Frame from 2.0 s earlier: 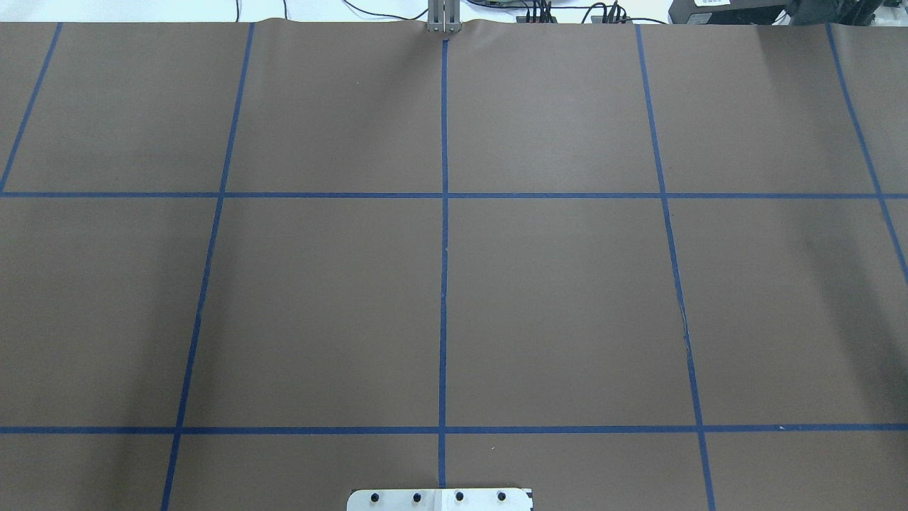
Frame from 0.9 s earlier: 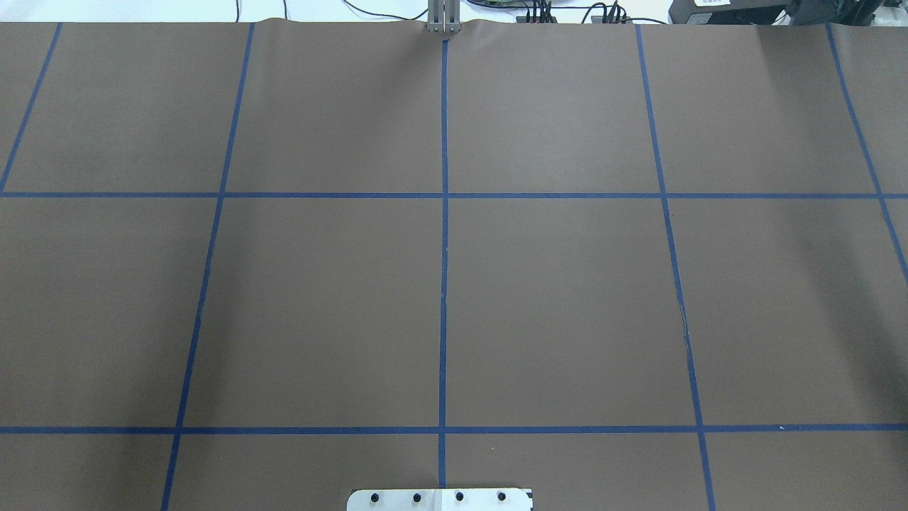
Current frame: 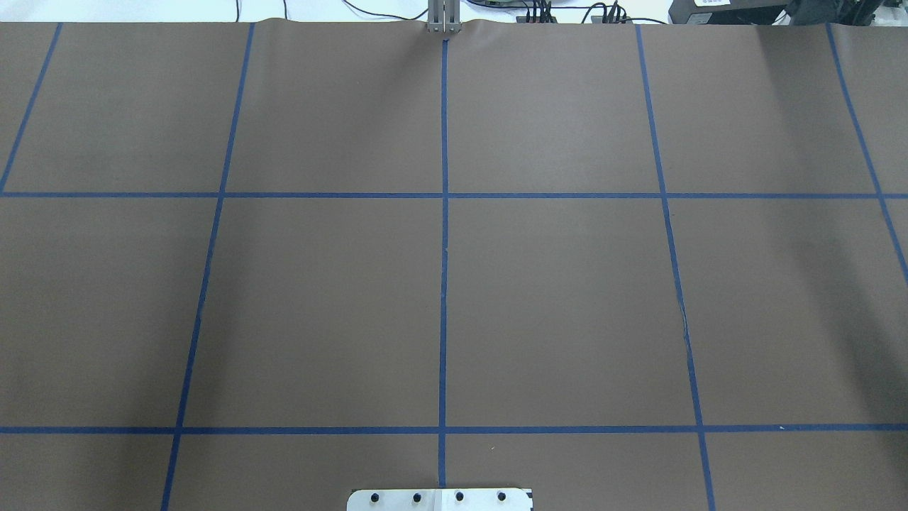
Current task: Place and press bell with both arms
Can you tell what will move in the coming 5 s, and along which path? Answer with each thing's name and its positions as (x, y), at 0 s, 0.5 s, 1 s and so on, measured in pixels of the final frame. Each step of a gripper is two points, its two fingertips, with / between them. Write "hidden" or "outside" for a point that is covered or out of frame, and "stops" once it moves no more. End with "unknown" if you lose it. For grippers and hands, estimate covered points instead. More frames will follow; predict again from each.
robot's right gripper: outside (879, 199)/outside (865, 203)/outside stops

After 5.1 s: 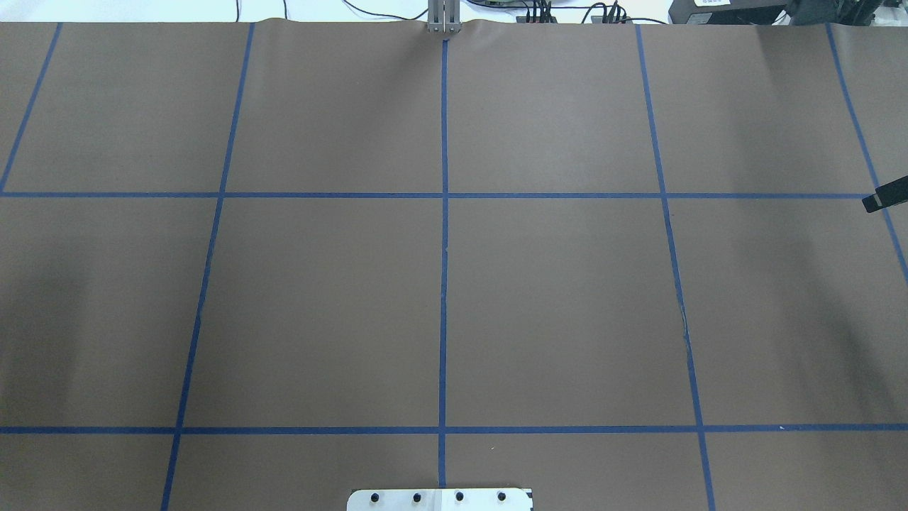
light blue call bell: hidden hidden hidden hidden hidden hidden hidden hidden (312, 183) (392, 194) (425, 208)
robot's left gripper: outside outside outside outside outside outside (49, 263)/(88, 266) (175, 219)/(215, 219) (312, 212)/(349, 208) (389, 218)/(424, 211) (414, 234)/(448, 227)

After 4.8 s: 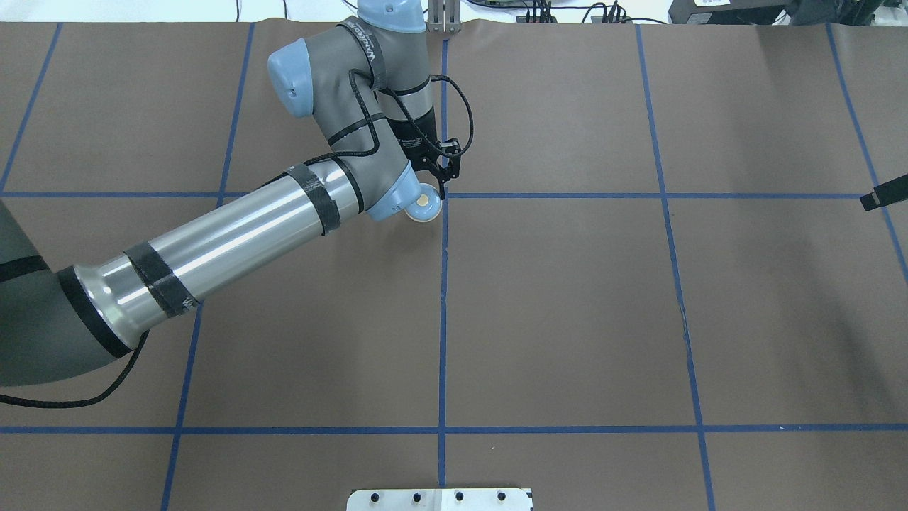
light blue call bell: (423, 203) (430, 216) (436, 224) stops
robot's left gripper: (412, 230)/(446, 223) (418, 241)/(452, 234) (425, 250)/(459, 243) (422, 249)/(470, 239) (404, 213)/(453, 201) (290, 159)/(339, 150) (112, 165)/(159, 169) outside outside outside outside
robot's right gripper: (865, 204)/outside (865, 204)/outside (865, 204)/outside (865, 204)/outside (851, 193)/(900, 180) (776, 175)/(826, 169) (673, 169)/(724, 169) (578, 179)/(632, 181) (479, 210)/(538, 212) (398, 226)/(450, 227) (423, 209)/(436, 209)

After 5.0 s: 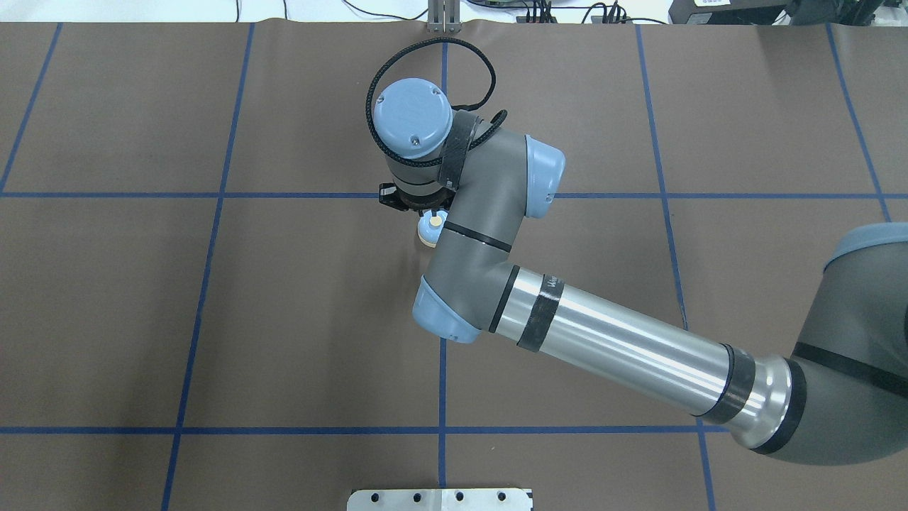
robot's right gripper: (421, 211)/(435, 210) (440, 205)/(440, 205) (440, 213)/(440, 213) (436, 219)/(436, 219) (434, 220)/(434, 220) (424, 203)/(424, 203) (464, 167)/(487, 168) (589, 127)/(643, 121) (792, 124)/(842, 107) outside outside

